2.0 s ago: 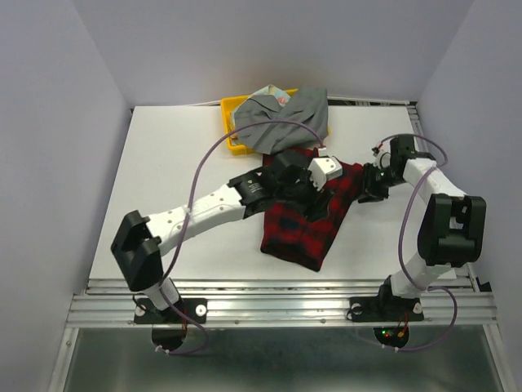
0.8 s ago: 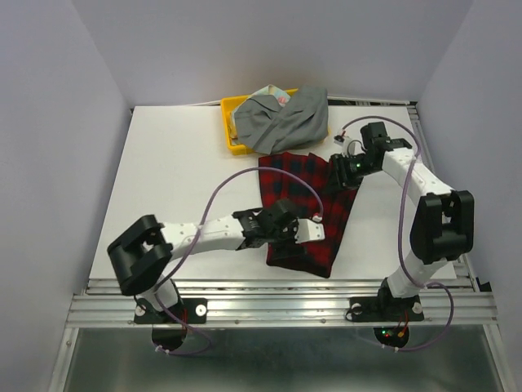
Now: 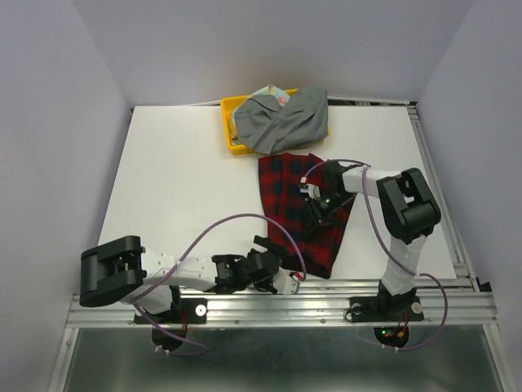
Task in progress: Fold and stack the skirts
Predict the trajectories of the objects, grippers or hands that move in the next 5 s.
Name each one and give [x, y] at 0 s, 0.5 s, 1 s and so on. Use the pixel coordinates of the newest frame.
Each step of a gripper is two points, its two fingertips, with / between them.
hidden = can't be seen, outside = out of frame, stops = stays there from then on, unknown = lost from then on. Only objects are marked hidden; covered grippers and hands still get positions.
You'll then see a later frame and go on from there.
red plaid skirt: [307, 209] [305, 209] [304, 210] [306, 219] [307, 228] [306, 237] [302, 242] stops
robot's left gripper: [270, 240]/[264, 265] [286, 241]/[282, 264] [293, 246]/[291, 265] [286, 258]/[286, 258] [286, 275]/[286, 275] [297, 264]/[297, 264] [303, 239]/[303, 239] [293, 220]/[293, 220] [289, 219]/[289, 219] [289, 222]/[289, 222] [294, 214]/[294, 214]
robot's right gripper: [304, 239]/[307, 239] [305, 240]/[307, 240] [306, 241]/[308, 241] [300, 222]/[305, 221] [301, 178]/[313, 171] [306, 202]/[308, 200] [297, 223]/[297, 222] [294, 228]/[294, 227] [292, 230]/[294, 228] [295, 205]/[300, 202] [298, 209]/[298, 209]

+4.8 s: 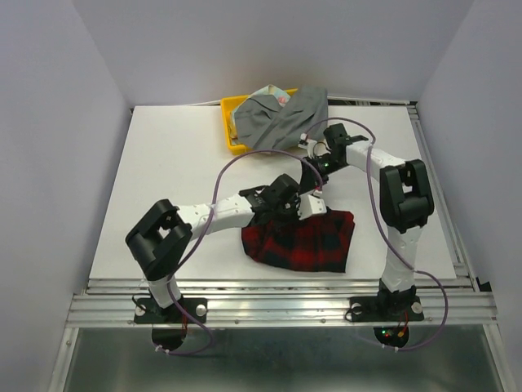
red plaid skirt: [299, 239] [301, 237] [301, 235] [301, 235] [301, 235] [308, 226] [318, 214] [326, 210] [343, 190] [369, 151] [372, 135]
robot's left gripper: [290, 220]/[290, 220] [292, 212]/[292, 212] [289, 196]/[294, 214] [282, 162]/[296, 189] [290, 207]/[291, 209] [281, 191]/[285, 193] [224, 129]/[250, 143] [189, 152]/[216, 162] [190, 153]/[217, 163] [197, 155]/[223, 165] [199, 152]/[225, 162]
robot's right gripper: [298, 194]/[299, 194] [294, 220]/[294, 220] [293, 214]/[296, 213] [319, 160]/[327, 157] [312, 222]/[315, 222] [314, 236]/[318, 235] [329, 203]/[344, 198] [311, 218]/[330, 210] [345, 198]/[366, 196] [363, 149]/[383, 145] [363, 145]/[385, 141]

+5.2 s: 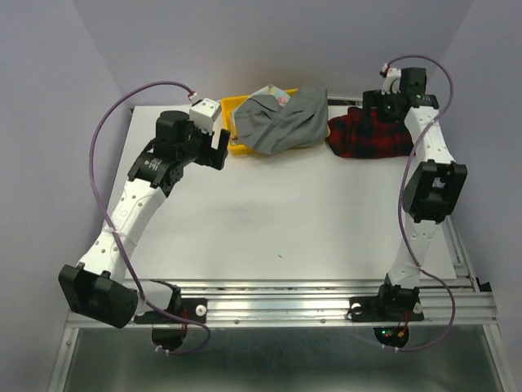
gray pleated skirt: [283, 122] [283, 122] [283, 122] [275, 138] [260, 188] [272, 212] [274, 213] [275, 213] [284, 210] [297, 211] [301, 206]
robot's left gripper: [200, 141]/[227, 152] [197, 152]/[223, 163] [198, 157]/[224, 168] [194, 158]/[220, 168] [184, 149]/[210, 159] [201, 170]/[222, 185] [255, 198]/[265, 220] [298, 196]/[298, 221] [276, 218]/[276, 218] [254, 185]/[255, 188] [276, 202]/[290, 216]
robot's right gripper: [360, 122]/[383, 119] [313, 110]/[332, 113] [313, 109]/[325, 111] [308, 103]/[308, 103] [286, 176]/[286, 176] [316, 219]/[322, 199] [327, 183]/[338, 170] [326, 177]/[333, 165] [333, 170]/[333, 170] [353, 160]/[353, 160] [341, 142]/[341, 142]

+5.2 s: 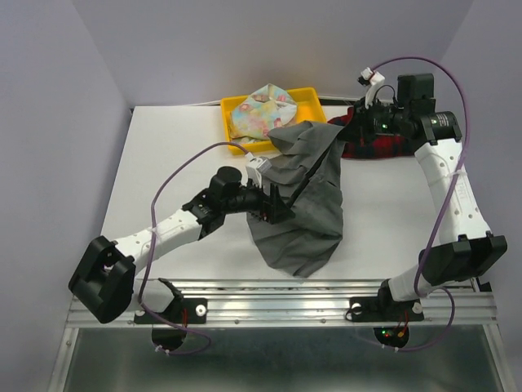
gray pleated skirt: [300, 199] [303, 196] [303, 195] [303, 193] [304, 188] [307, 183] [300, 170] [288, 187] [278, 217] [260, 238] [258, 241]
robot's left gripper: [279, 207]/[295, 214] [280, 207]/[294, 219] [284, 192]/[299, 205] [277, 184]/[292, 200] [276, 182]/[291, 200] [282, 186]/[291, 200] [259, 153]/[259, 153] [224, 164]/[224, 164] [215, 185]/[215, 185] [208, 172]/[223, 184] [178, 182]/[196, 185]
robot's right gripper: [338, 134]/[338, 134] [338, 128]/[338, 128] [336, 126]/[336, 126] [335, 127]/[335, 127] [335, 118]/[335, 118] [334, 119]/[334, 119] [349, 107]/[349, 107] [348, 149]/[348, 149] [360, 154]/[361, 152] [327, 169]/[341, 163] [306, 172]/[316, 171]

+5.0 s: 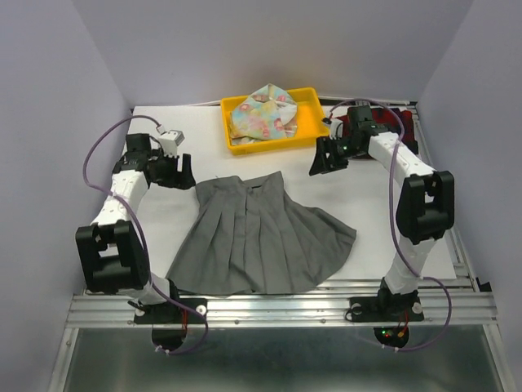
gray pleated skirt: [258, 241] [258, 241] [257, 236] [251, 217] [260, 195] [275, 222] [271, 238] [289, 223] [294, 219] [284, 222] [273, 226]
robot's left gripper: [178, 179]/[196, 183] [196, 196]/[207, 195] [203, 190]/[203, 190] [188, 154]/[188, 154] [191, 137]/[191, 137] [198, 203]/[198, 203] [206, 191]/[207, 192] [180, 147]/[203, 153] [226, 196]/[236, 204] [236, 207]/[241, 209] [233, 184]/[241, 189]
robot's right gripper: [309, 174]/[319, 173] [281, 182]/[290, 181] [273, 170]/[273, 170] [303, 134]/[303, 134] [337, 121]/[337, 121] [363, 161]/[363, 161] [345, 175]/[345, 175] [331, 155]/[352, 148] [343, 186]/[343, 186] [329, 243]/[329, 243] [279, 250]/[280, 247]

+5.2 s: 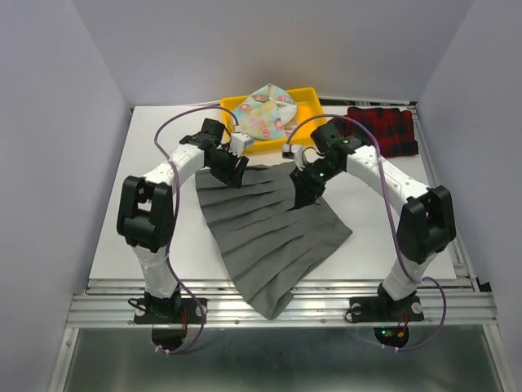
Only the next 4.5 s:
gray pleated skirt: [268, 227] [268, 227] [268, 227] [268, 227] [267, 225] [268, 226] [280, 234] [277, 243] [273, 246] [274, 249]
robot's left gripper: [231, 179]/[241, 187] [261, 225]/[263, 250] [282, 300]/[259, 316] [287, 306]/[265, 313] [257, 303]/[257, 303] [264, 290]/[258, 292] [278, 244]/[275, 254] [231, 191]/[235, 194] [237, 173]/[241, 179] [233, 214]/[236, 219]
robot's right gripper: [295, 209]/[297, 205] [324, 230]/[327, 226] [325, 229]/[328, 225] [325, 228]/[328, 225] [326, 227]/[329, 224] [327, 227]/[329, 225] [338, 235]/[339, 234] [324, 274]/[324, 272] [319, 198]/[324, 191] [333, 196]/[338, 190]

